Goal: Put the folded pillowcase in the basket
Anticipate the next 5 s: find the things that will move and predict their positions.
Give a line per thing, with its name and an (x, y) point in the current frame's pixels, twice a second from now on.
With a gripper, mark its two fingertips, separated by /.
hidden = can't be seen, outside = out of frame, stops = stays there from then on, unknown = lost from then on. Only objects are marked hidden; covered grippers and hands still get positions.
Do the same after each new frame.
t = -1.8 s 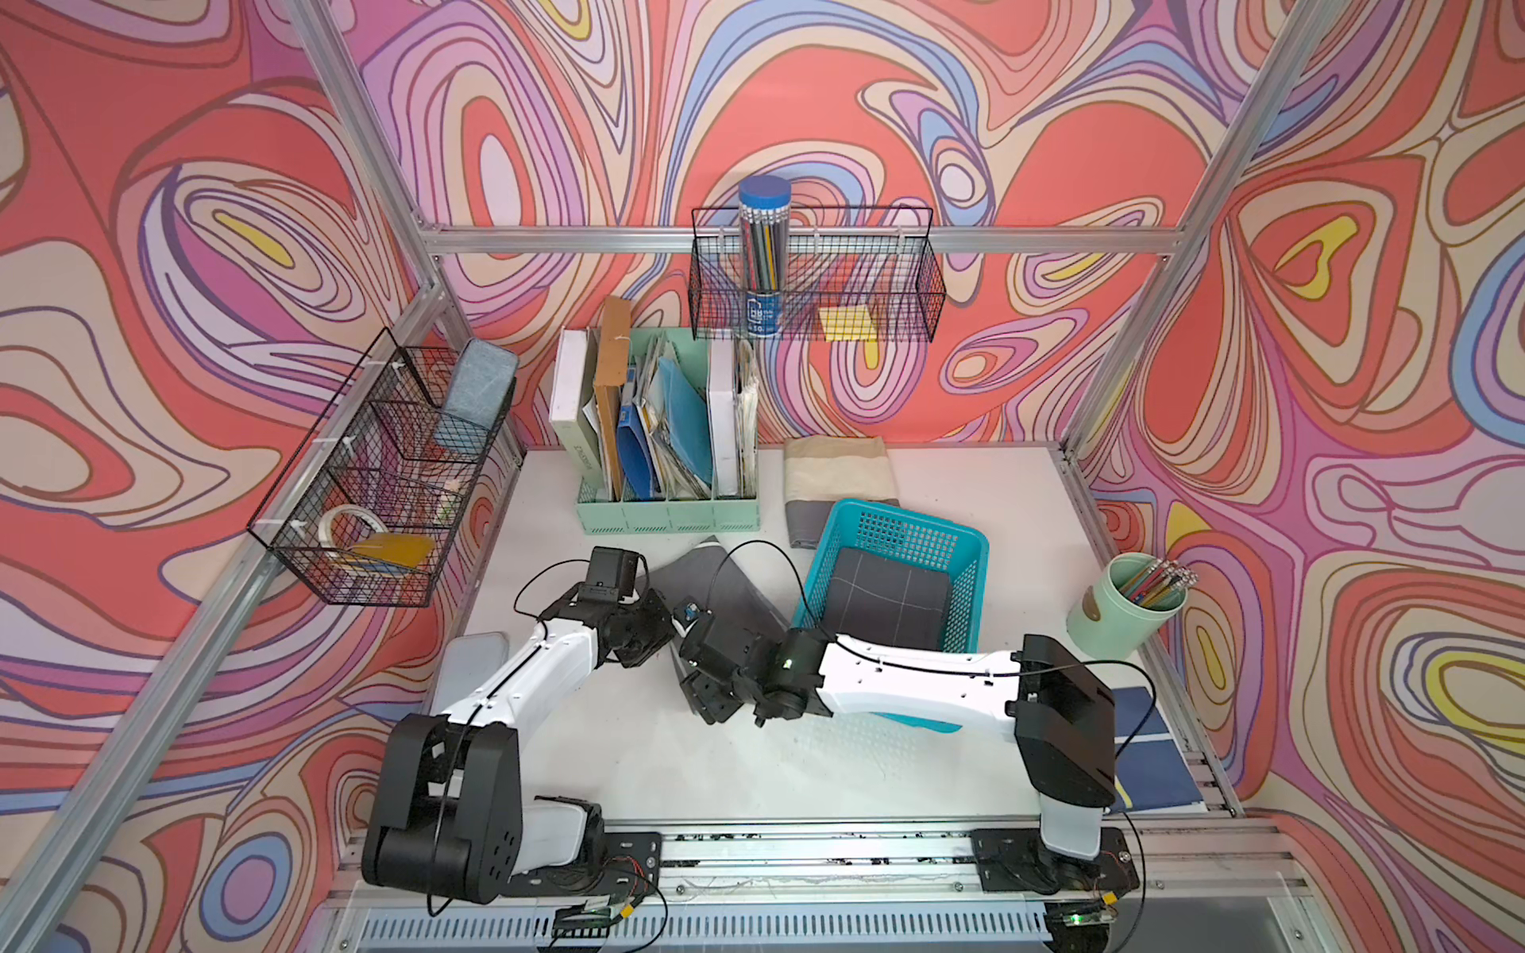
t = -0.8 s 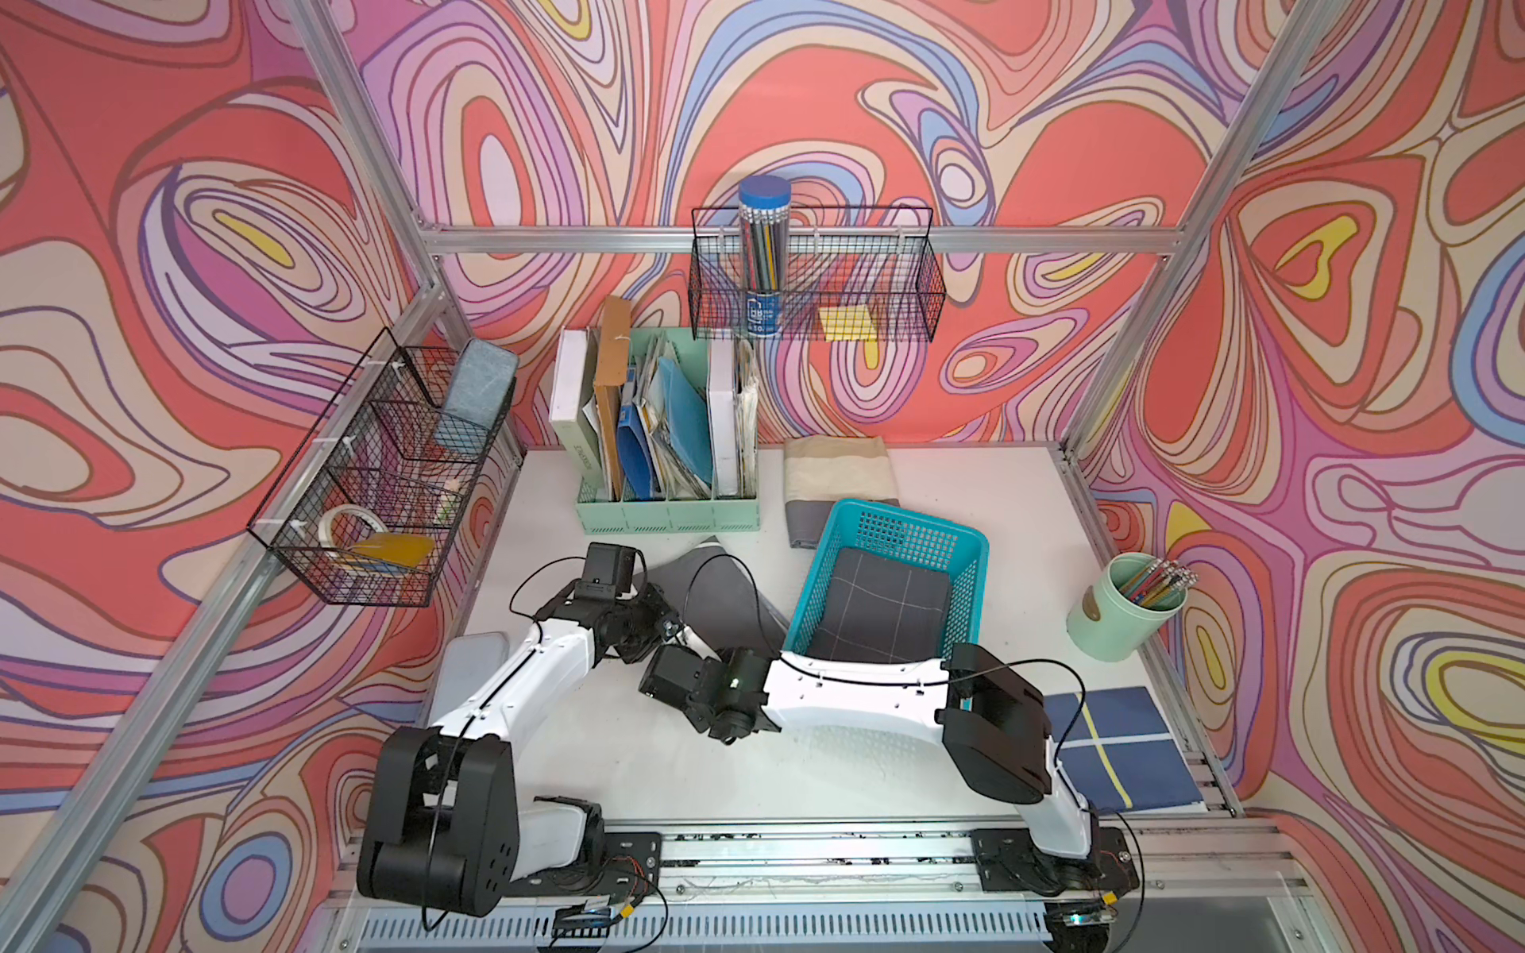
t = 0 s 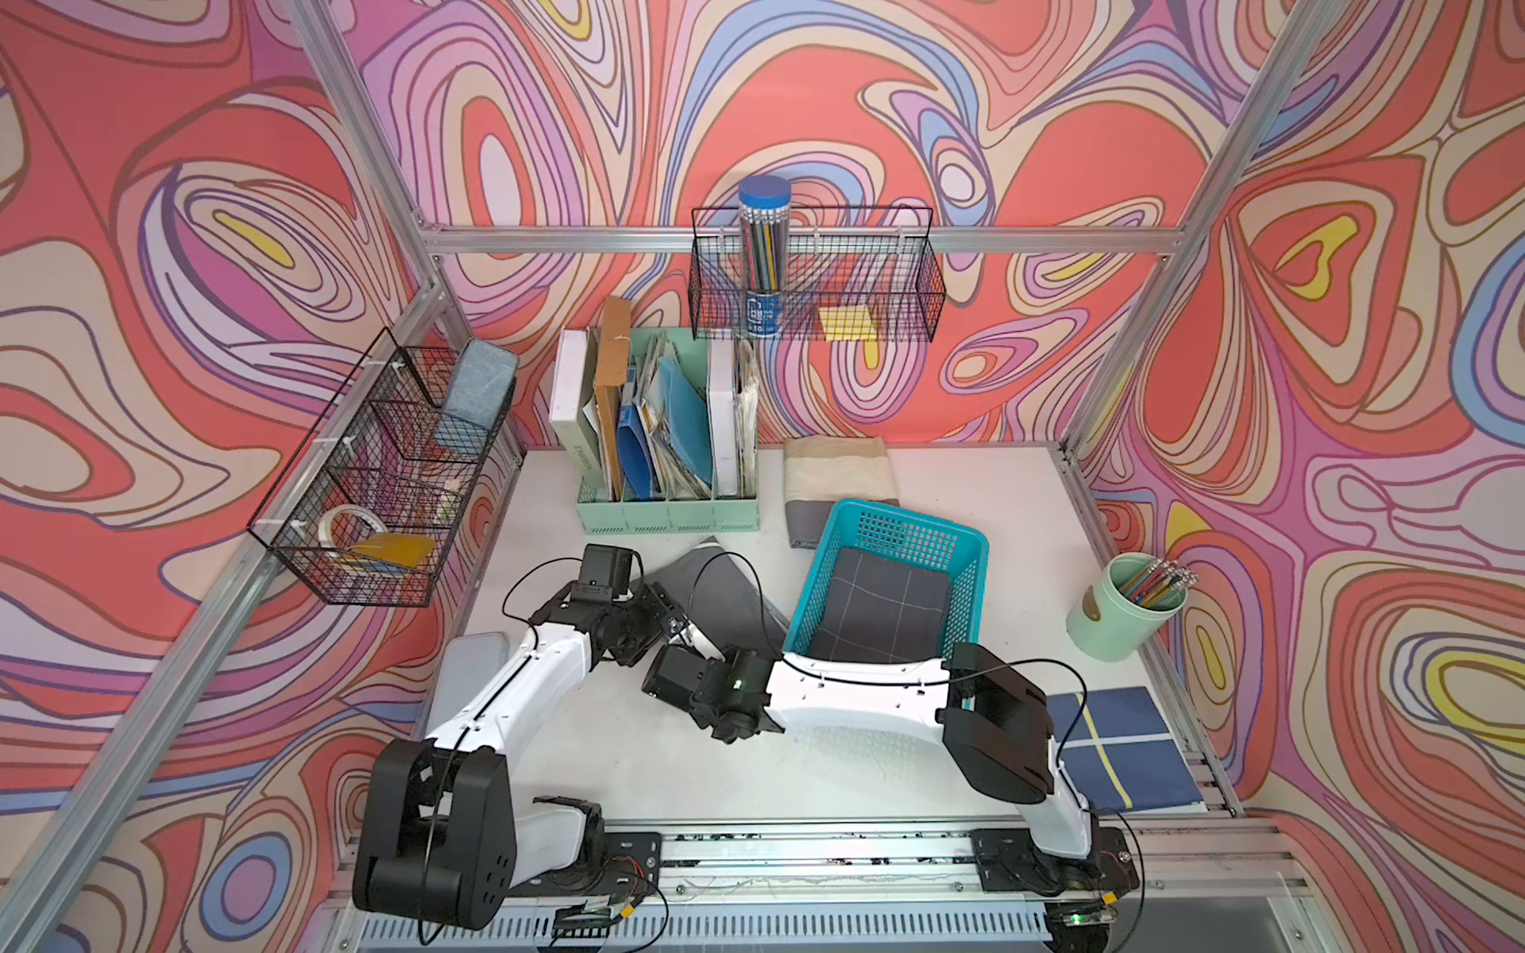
grey folded pillowcase: (722, 615) (722, 615) (722, 615) (722, 615) (707, 594) (694, 582) (712, 568) (725, 563) (743, 570) (789, 584) (801, 587)
teal plastic basket: (886, 612) (886, 612) (886, 612) (886, 612) (886, 612) (886, 612) (874, 609) (843, 613) (807, 624) (793, 629) (793, 629)
dark checked pillowcase: (877, 627) (877, 627) (877, 627) (877, 627) (877, 627) (877, 627) (867, 623) (837, 629) (801, 641) (789, 646) (789, 646)
robot's left gripper: (654, 639)/(682, 611) (655, 659)/(686, 622) (663, 659)/(685, 628) (678, 621)/(679, 619) (689, 578)/(691, 577) (701, 538)/(704, 538) (732, 525)/(734, 526) (737, 523)/(740, 523) (751, 525)/(753, 525) (809, 535)/(812, 535) (851, 541)/(853, 540)
robot's right gripper: (709, 671)/(711, 669) (711, 676)/(713, 675) (704, 674)/(706, 673) (695, 679)/(725, 658) (883, 552)/(922, 554) (946, 604)/(985, 615) (951, 625)/(970, 631) (921, 622)/(928, 624) (857, 631)/(870, 633) (933, 580)/(961, 590) (964, 592)/(993, 602)

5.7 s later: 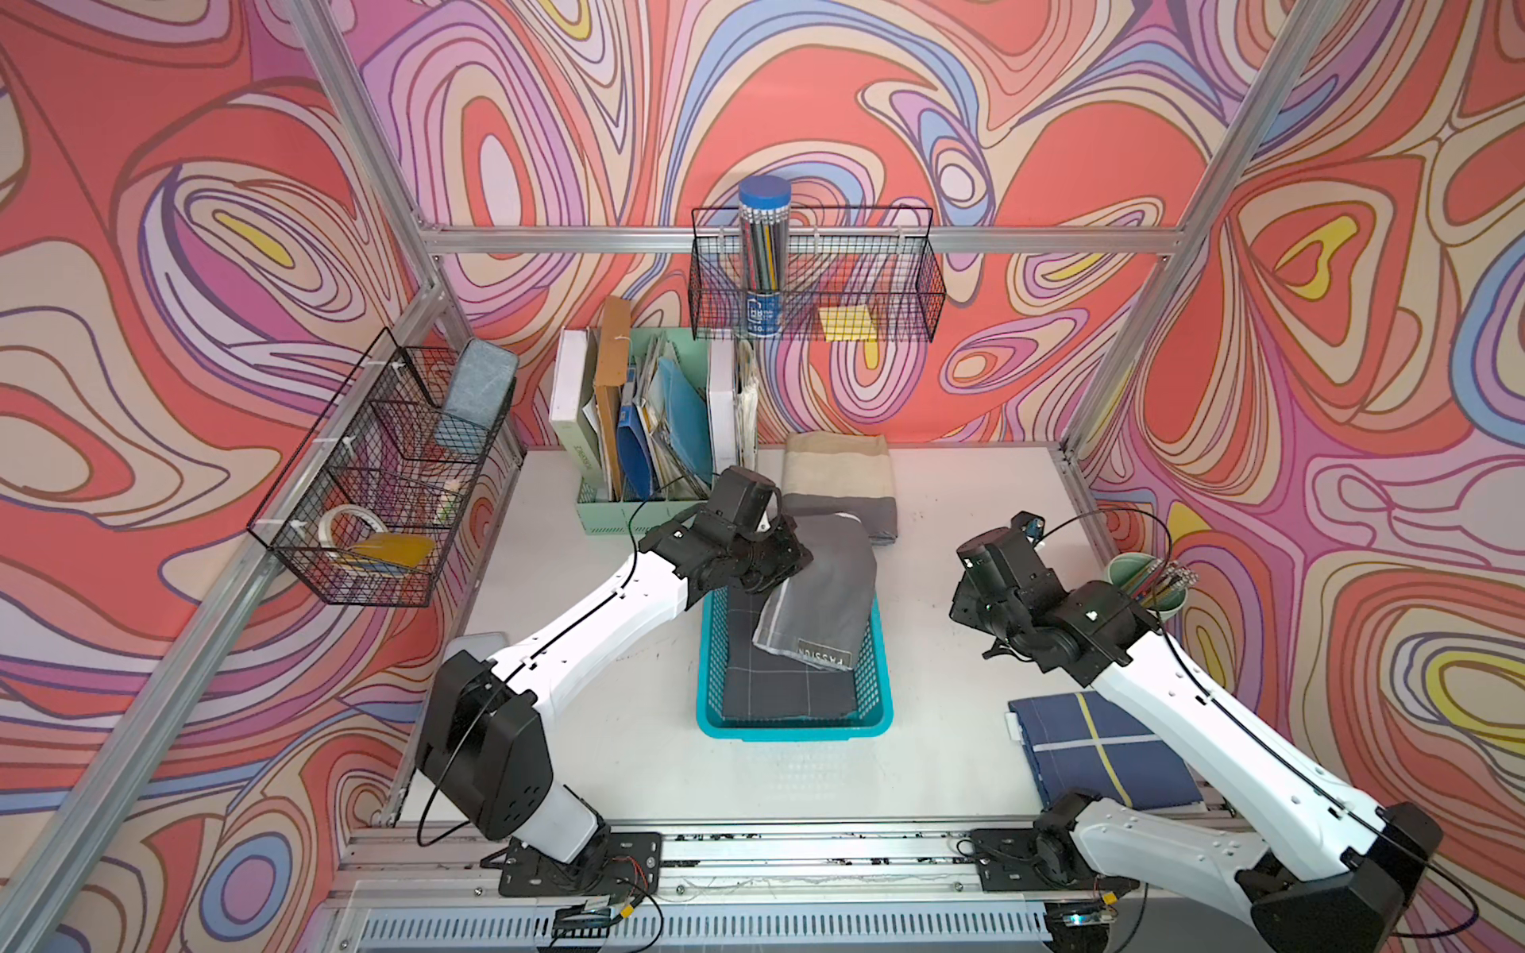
grey folded pillowcase: (817, 591) (874, 604) (908, 616) (847, 620) (809, 635) (786, 646) stops
robot's left gripper: (810, 558)/(811, 557) (872, 502)/(874, 500) (878, 568)/(880, 567) (808, 588)/(810, 587) (773, 613)/(775, 612) (743, 624)/(745, 623) (748, 643)/(780, 635) (737, 571)/(796, 563) (671, 596)/(729, 582) (724, 619)/(751, 609) (763, 626)/(764, 625)
robot's right gripper: (963, 589)/(992, 598) (1007, 577)/(1036, 589) (1029, 561)/(1059, 573) (1017, 561)/(1047, 572) (1008, 560)/(1037, 571) (1002, 558)/(1030, 568) (995, 557)/(1024, 566) (956, 561)/(960, 562) (813, 581)/(813, 581) (798, 617)/(798, 617) (827, 530)/(830, 531)

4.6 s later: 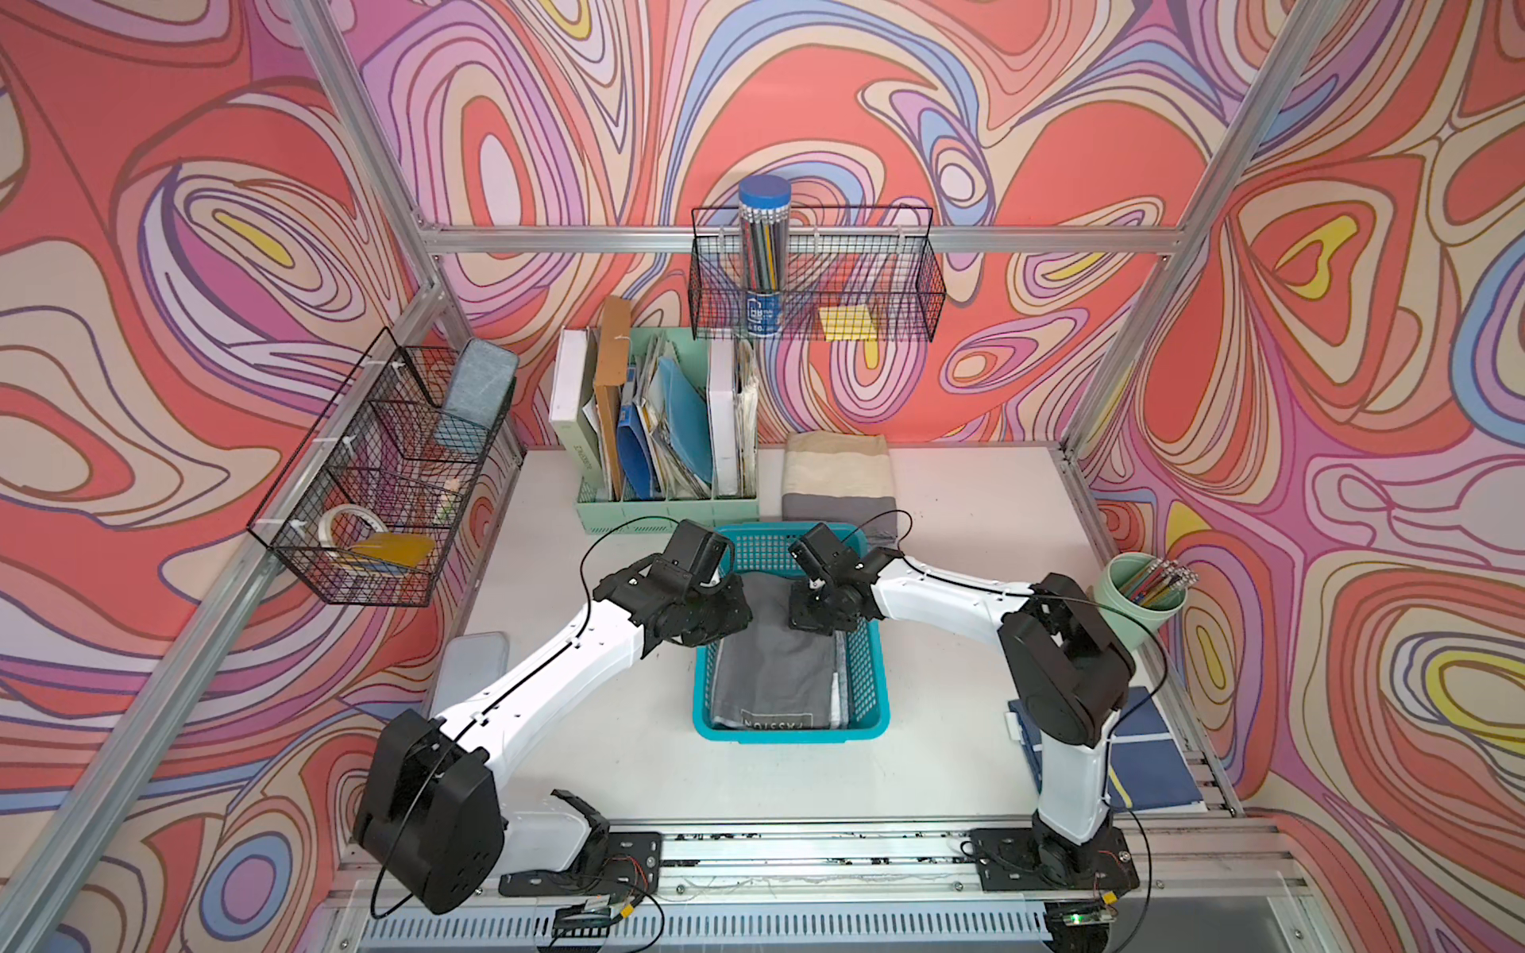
grey folded pillowcase: (779, 650) (779, 653) (775, 654) (762, 657) (717, 681) (717, 681) (717, 681) (717, 681) (717, 681) (717, 681) (707, 688)
teal plastic basket: (791, 631) (791, 636) (787, 637) (774, 640) (727, 660) (727, 660) (727, 660) (727, 660) (727, 660) (727, 660) (716, 668)
beige and grey pillowcase: (839, 488) (839, 488) (839, 488) (839, 488) (839, 488) (839, 488) (839, 488) (846, 496) (908, 584) stops
robot's left gripper: (742, 617)/(750, 613) (762, 635)/(763, 634) (756, 647)/(756, 646) (728, 648)/(729, 648) (699, 615)/(701, 615) (703, 596)/(715, 595) (717, 594)/(722, 593) (729, 597)/(732, 596) (730, 592)/(732, 591) (716, 593)/(719, 593) (709, 593)/(711, 593)
robot's right gripper: (801, 620)/(801, 620) (845, 524)/(859, 526) (876, 603)/(895, 605) (840, 648)/(849, 648) (786, 654)/(812, 655) (909, 564)/(909, 564) (868, 509)/(868, 509) (875, 531)/(875, 531) (948, 622)/(948, 622) (821, 605)/(842, 607) (797, 661)/(803, 661)

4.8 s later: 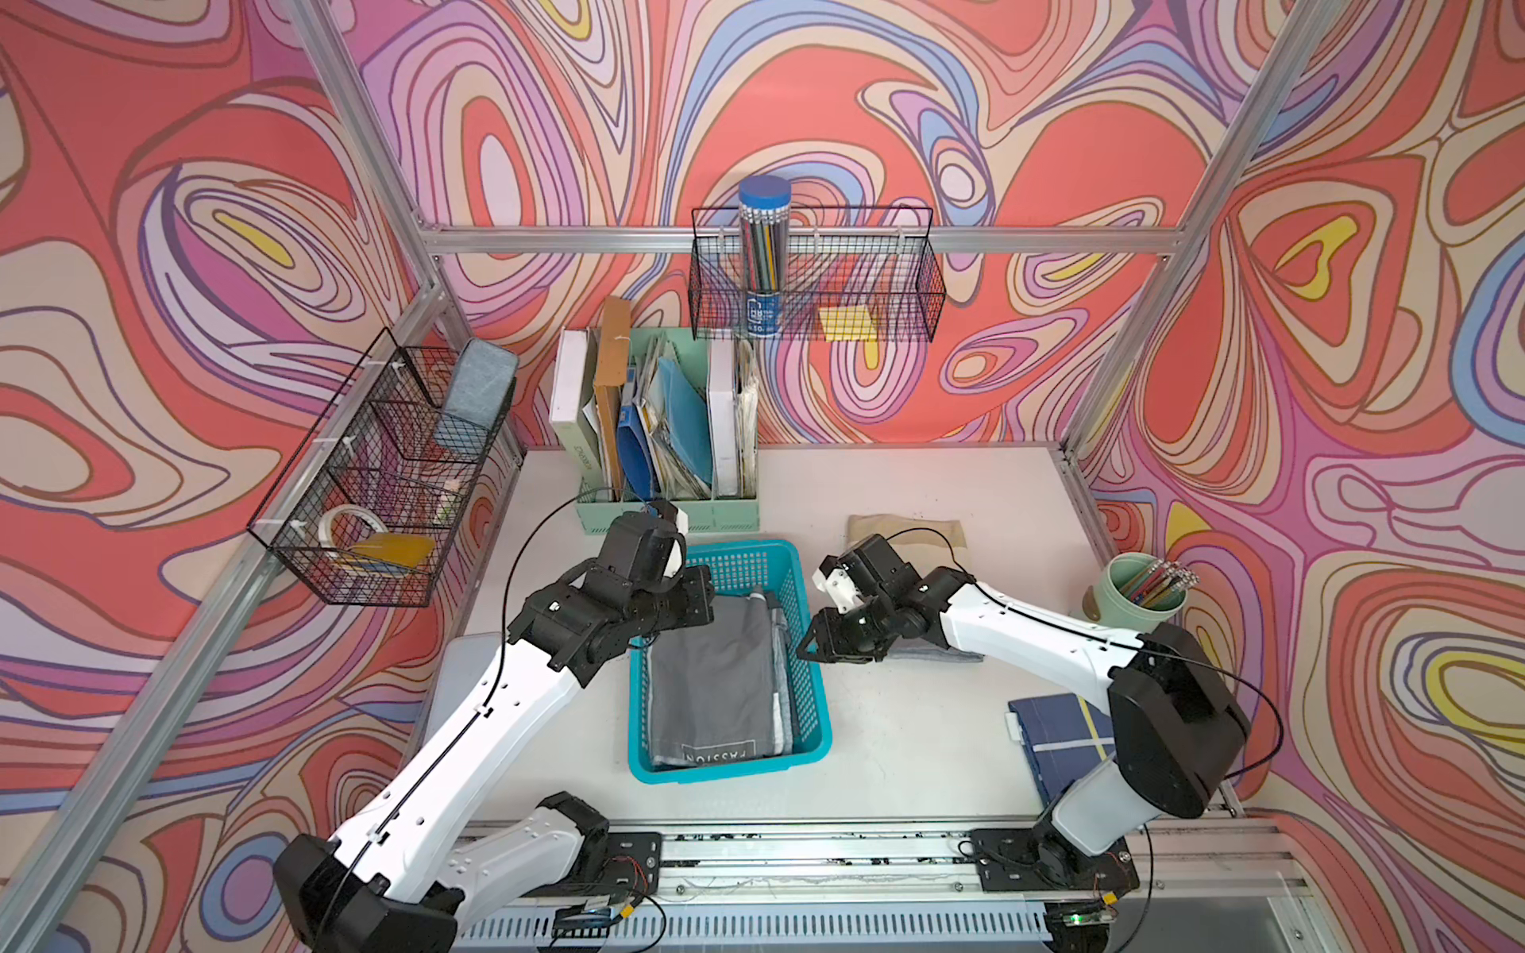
grey folded pillowcase: (717, 681) (685, 699) (640, 674) (658, 633) stops
teal plastic basket: (727, 660) (692, 680) (645, 653) (662, 614) stops
beige and grey pillowcase: (913, 586) (913, 586) (913, 586) (913, 586) (913, 586) (913, 587) (918, 599) (929, 650) stops
robot's left gripper: (710, 592)/(713, 591) (705, 597)/(706, 597) (701, 600)/(702, 600) (699, 600)/(700, 600) (699, 600)/(704, 600) (743, 584)/(748, 583) (843, 582)/(850, 580) (854, 606)/(878, 601) (820, 623)/(849, 616) (827, 610)/(853, 600) (851, 607)/(867, 599)
robot's right gripper: (800, 654)/(817, 654) (767, 668)/(772, 668) (721, 653)/(726, 654) (736, 623)/(741, 625) (731, 606)/(753, 609) (885, 536)/(886, 536) (912, 612)/(912, 612) (922, 653)/(922, 653) stops

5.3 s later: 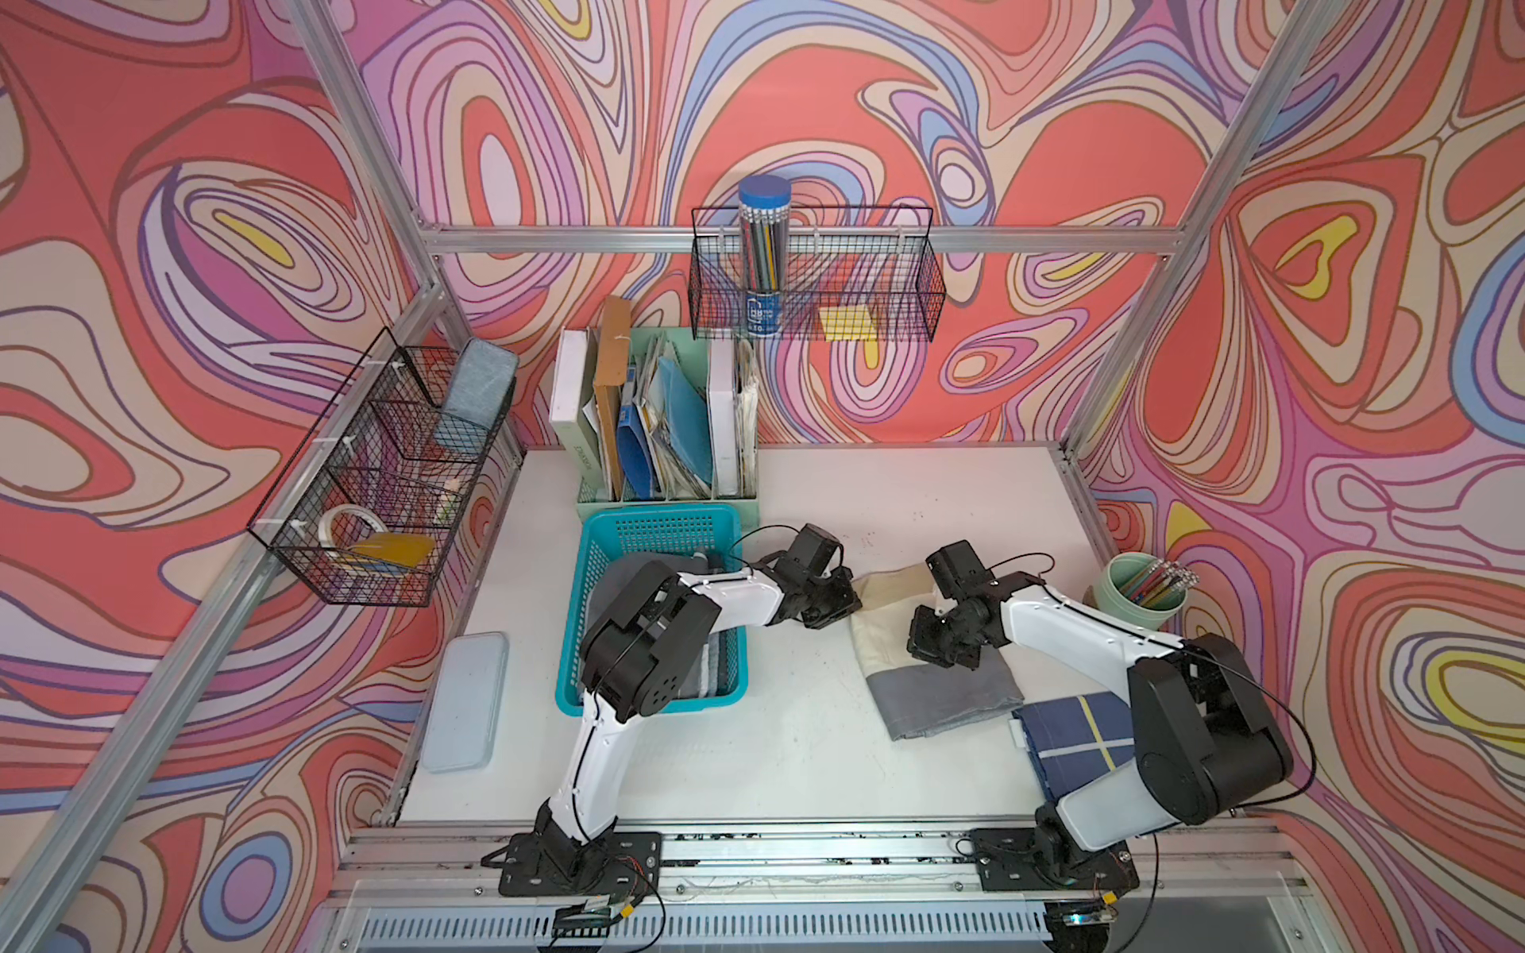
beige and grey pillowcase: (929, 650) (891, 621) (871, 613) (865, 615) (858, 612) (853, 612) (854, 569) (767, 559) (688, 581) (649, 607) (651, 612)
robot's left gripper: (861, 606)/(861, 606) (845, 558)/(846, 558) (817, 561)/(818, 561) (816, 557)/(817, 557) (821, 552)/(822, 553) (825, 554)/(826, 554) (836, 507)/(838, 507) (768, 484)/(769, 484) (645, 518)/(646, 518) (629, 531)/(631, 531) (618, 542)/(637, 540)
robot's right gripper: (917, 655)/(917, 655) (920, 628)/(938, 636) (923, 666)/(952, 680) (923, 659)/(952, 673) (903, 668)/(912, 673) (900, 664)/(901, 665) (902, 618)/(903, 619) (810, 579)/(811, 579) (716, 597)/(717, 597) (692, 628)/(693, 628) (694, 632)/(710, 633)

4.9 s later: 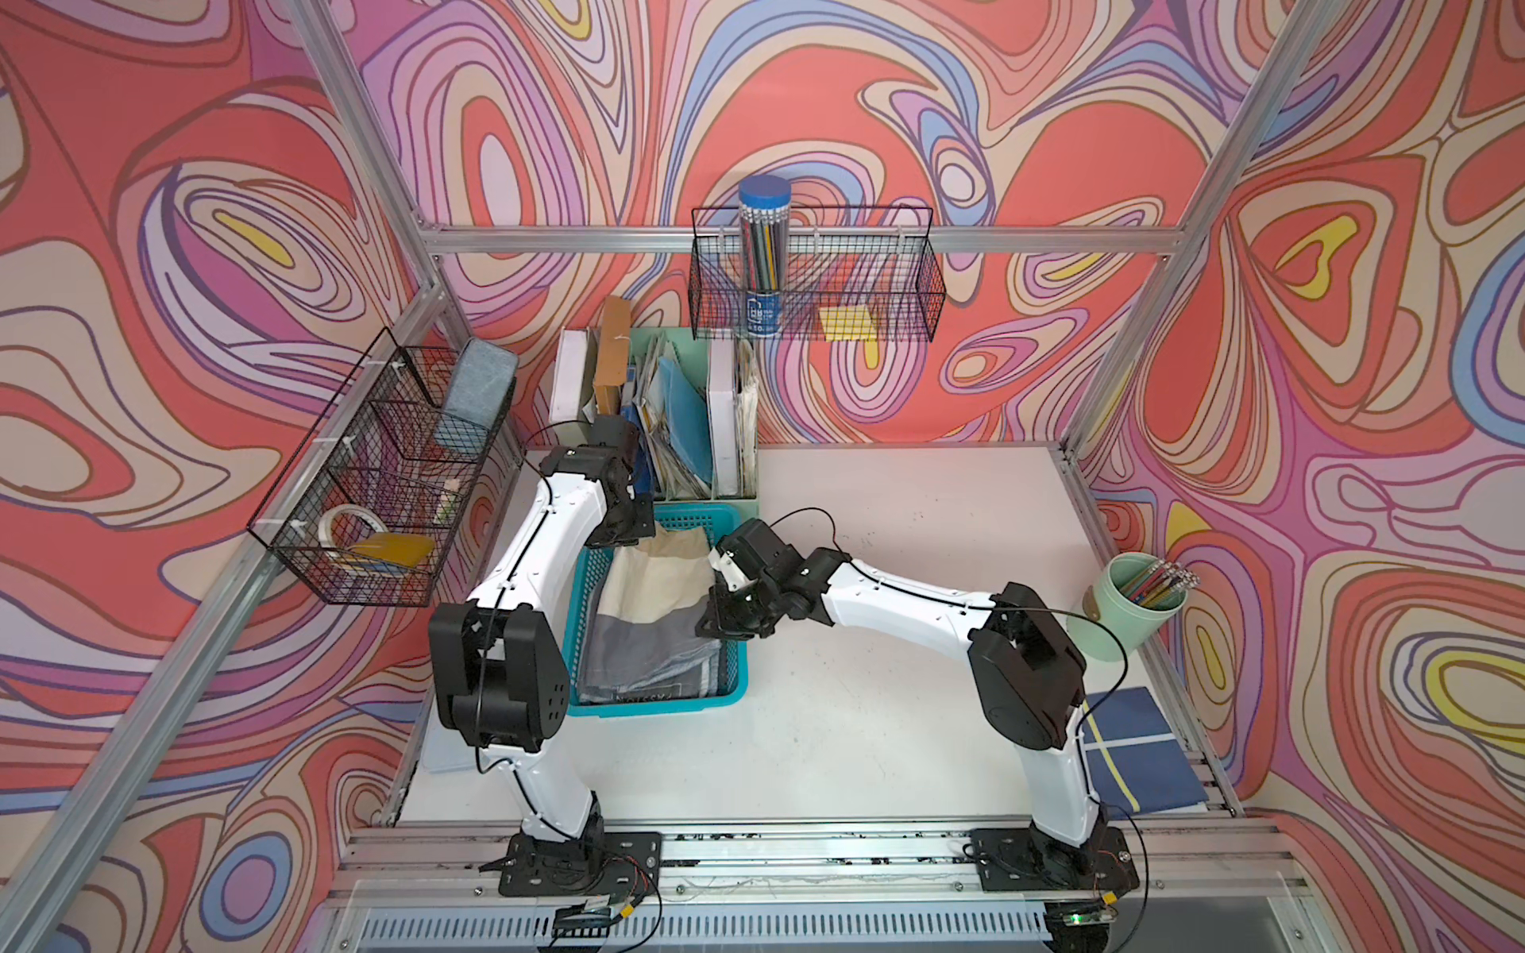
navy yellow-striped pillowcase: (1108, 753) (1108, 753) (1108, 753) (1108, 753) (1108, 753) (1108, 753) (1108, 754) (1108, 755) (1072, 733) (973, 672) (893, 624)
robot's left gripper: (628, 538)/(631, 538) (596, 534)/(655, 529) (601, 517)/(647, 516) (647, 596)/(647, 596) (655, 581)/(667, 579) (703, 549)/(732, 549) stops
robot's right gripper: (699, 631)/(704, 631) (704, 624)/(725, 624) (810, 605)/(810, 605) (837, 602)/(837, 602) (959, 661)/(959, 661) (1052, 717)/(1052, 717) (1089, 737)/(1089, 737) (1090, 735)/(1090, 735) (1056, 731)/(1056, 731) (977, 636)/(977, 636) (860, 628)/(860, 628)

